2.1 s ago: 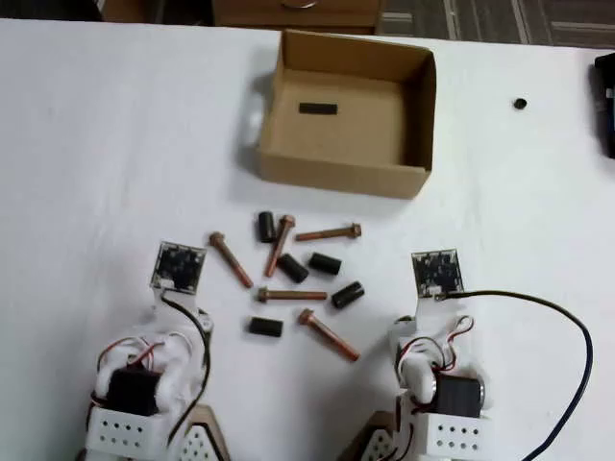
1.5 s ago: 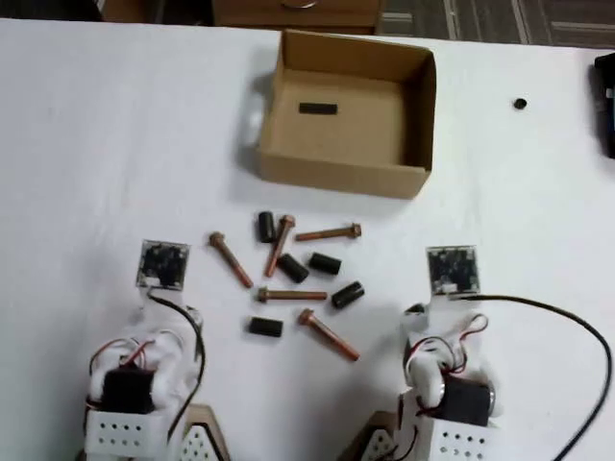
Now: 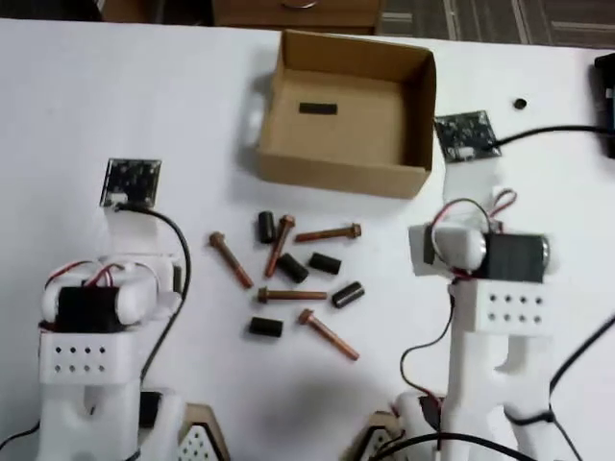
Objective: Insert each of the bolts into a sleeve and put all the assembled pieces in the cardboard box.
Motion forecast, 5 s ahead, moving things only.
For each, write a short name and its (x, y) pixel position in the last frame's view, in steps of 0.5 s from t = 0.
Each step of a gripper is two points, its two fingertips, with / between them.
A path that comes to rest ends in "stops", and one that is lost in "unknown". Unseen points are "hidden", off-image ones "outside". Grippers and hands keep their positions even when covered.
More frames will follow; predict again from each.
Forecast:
black sleeve: (348, 295) (348, 295) (348, 295) hidden hidden hidden hidden hidden hidden (365, 240) hidden
left gripper: (157, 279)/(167, 279) (143, 275)/(154, 275) (141, 272)/(152, 272) (139, 268)/(150, 268) (139, 268)/(150, 268) (147, 264)/(158, 265) (155, 261)/(166, 262) (158, 259)/(169, 260) (157, 260)/(172, 258) (157, 260)/(177, 253) (172, 256)/(200, 249)
right gripper: (429, 248)/(442, 246) (396, 256)/(426, 264) (371, 274)/(400, 288) (338, 287)/(367, 308) (340, 288)/(363, 311) (339, 286)/(361, 309) (339, 284)/(359, 307) (341, 284)/(355, 303) (348, 269)/(358, 284) (358, 241)/(368, 258) (380, 218)/(392, 229)

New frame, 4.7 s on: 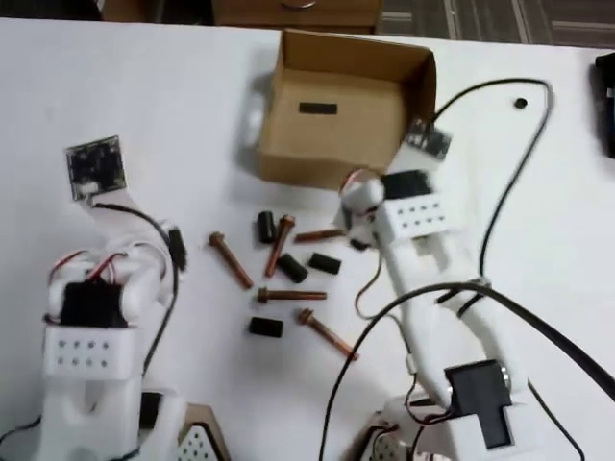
black sleeve: (365, 240) hidden hidden hidden hidden hidden hidden hidden hidden (357, 283) (332, 282)
copper-colored bolt: (231, 259) (231, 259) (231, 259) (231, 259) (231, 259) (230, 260) (229, 261) (239, 242) (249, 223) (258, 204) (304, 190)
left gripper: (157, 260)/(179, 252) (182, 254)/(214, 247) (206, 247)/(249, 242) (206, 253)/(250, 244) (205, 258)/(246, 246) (208, 257)/(240, 247) (215, 250)/(230, 245) (226, 230)/(242, 228) (237, 209)/(255, 211) (248, 189)/(268, 194) (294, 173)/(314, 180)
right gripper: (362, 230)/(372, 247) (392, 210)/(405, 218) (422, 189)/(438, 188) (426, 190)/(444, 185) (426, 191)/(443, 185) (426, 190)/(443, 184) (427, 190)/(444, 184) (400, 224)/(418, 218) (373, 258)/(393, 252) (346, 292)/(367, 285) (322, 291)/(342, 281)

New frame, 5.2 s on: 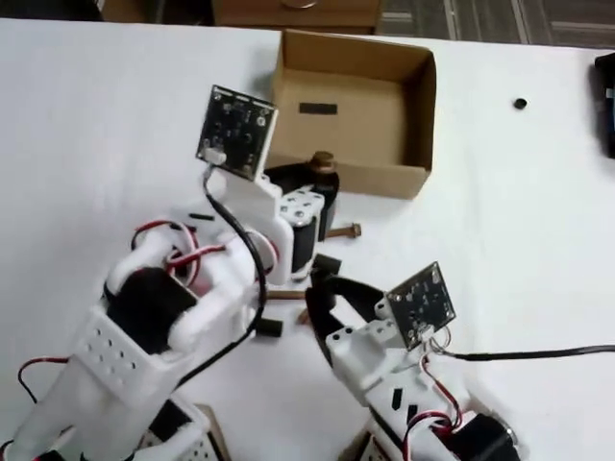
black sleeve: (322, 281) (328, 265) (327, 261) (328, 259) hidden hidden (327, 259) (335, 239) (350, 204) (364, 170) hidden
copper-colored bolt: (322, 184) (326, 190) (326, 200) (326, 206) (324, 224) (327, 243) (327, 242) (335, 223) (349, 193) (363, 162) (348, 110)
left gripper: (312, 167)/(332, 174) (316, 170)/(337, 176) (314, 177)/(335, 183) (314, 183)/(335, 189) (312, 205)/(333, 211) (318, 228)/(347, 238) (316, 230)/(391, 282) (285, 236)/(361, 290) (236, 246)/(281, 274) (186, 255)/(202, 257) (171, 301)/(184, 303)
right gripper: (312, 290)/(332, 279) (318, 273)/(339, 266) (316, 268)/(337, 261) (317, 266)/(337, 258) (316, 265)/(337, 258) (318, 265)/(339, 257) (317, 264)/(339, 257) (325, 242)/(347, 235) (337, 204)/(361, 199) (350, 167)/(376, 162) (339, 113)/(359, 110)

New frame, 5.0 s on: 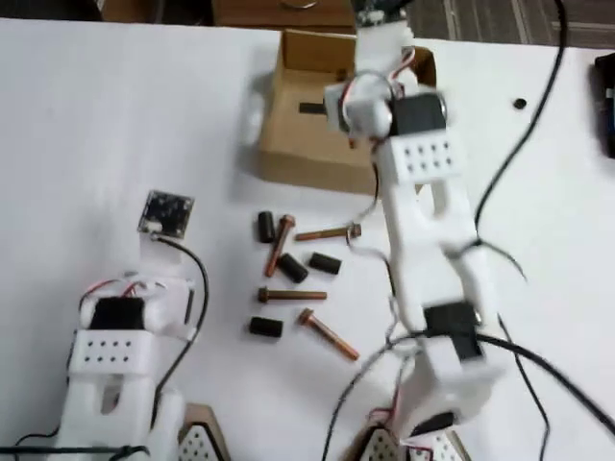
copper-colored bolt: (348, 110) (388, 133) hidden hidden hidden hidden hidden hidden hidden hidden hidden
left gripper: (171, 301)/(184, 303) (173, 312)/(185, 314) (173, 313)/(185, 315) (173, 313)/(185, 315) (160, 279)/(172, 280) (165, 277)/(178, 281) (161, 289)/(174, 293) (133, 305)/(146, 305) (117, 315)/(131, 313) (125, 325)/(139, 322) (126, 326)/(139, 323)
right gripper: (339, 113)/(359, 110) (380, 134)/(398, 134) (386, 150)/(405, 150) (388, 142)/(417, 142) (399, 113)/(434, 111) (410, 227)/(447, 218) (411, 322)/(436, 295) (389, 305)/(397, 270) (338, 287)/(341, 251) (317, 284)/(324, 250) (320, 279)/(326, 250)

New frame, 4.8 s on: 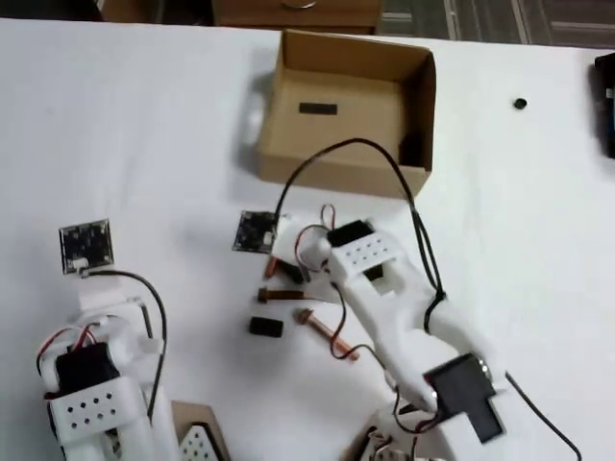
black sleeve: hidden hidden hidden hidden hidden (443, 206) (442, 232) (441, 236) (440, 238) (439, 233) (438, 221)
copper-colored bolt: (280, 246) (280, 246) (280, 246) (280, 246) (280, 246) (280, 246) (280, 246) (280, 246) (280, 246) (280, 246) (280, 204)
left gripper: (126, 326)/(139, 323) (126, 326)/(139, 323) (126, 326)/(139, 323) (129, 322)/(143, 320) (178, 276)/(198, 279) (238, 219)/(264, 229) (263, 220)/(296, 230) (269, 224)/(306, 235) (271, 227)/(303, 237) (276, 227)/(295, 233) (278, 183)/(294, 189)
right gripper: (319, 281)/(326, 248) (322, 275)/(327, 253) (316, 250)/(321, 232) (317, 243)/(323, 226) (367, 229)/(381, 217) (430, 213)/(454, 207) (430, 238)/(452, 233) (430, 241)/(452, 236) (428, 243)/(450, 238) (428, 238)/(450, 233) (424, 225)/(449, 222)

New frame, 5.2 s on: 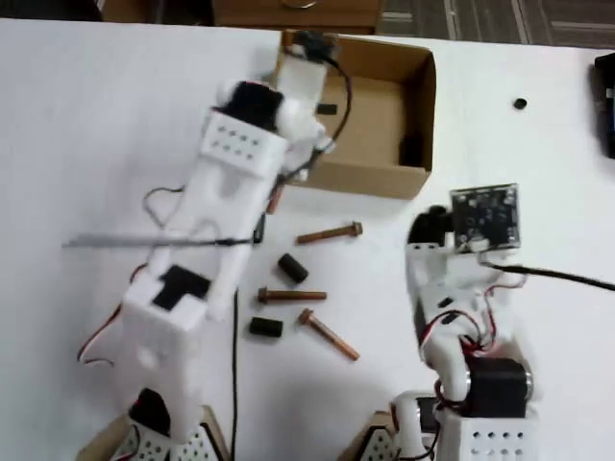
black sleeve: (437, 216) (353, 241) (305, 266) (275, 286) (268, 279) (270, 279) (274, 281) (284, 277) (324, 250) (370, 224) (382, 202)
copper-colored bolt: (281, 182) (248, 204) (227, 223) (233, 224) (238, 227) (255, 237) (266, 254) (283, 273) (326, 252) (371, 226) (382, 205)
left gripper: (278, 161)/(294, 167) (243, 179)/(261, 183) (213, 202)/(236, 207) (210, 204)/(233, 201) (216, 207)/(239, 203) (234, 217)/(257, 213) (243, 235)/(273, 235) (250, 248)/(312, 263) (202, 208)/(290, 216) (167, 244)/(203, 245) (165, 273)/(184, 274)
right gripper: (423, 219)/(449, 217) (340, 245)/(365, 238) (293, 271)/(316, 261) (262, 293)/(286, 280) (257, 287)/(280, 274) (259, 287)/(282, 273) (263, 287)/(286, 274) (274, 281)/(296, 268) (312, 247)/(336, 241) (356, 220)/(381, 218) (369, 200)/(394, 198)

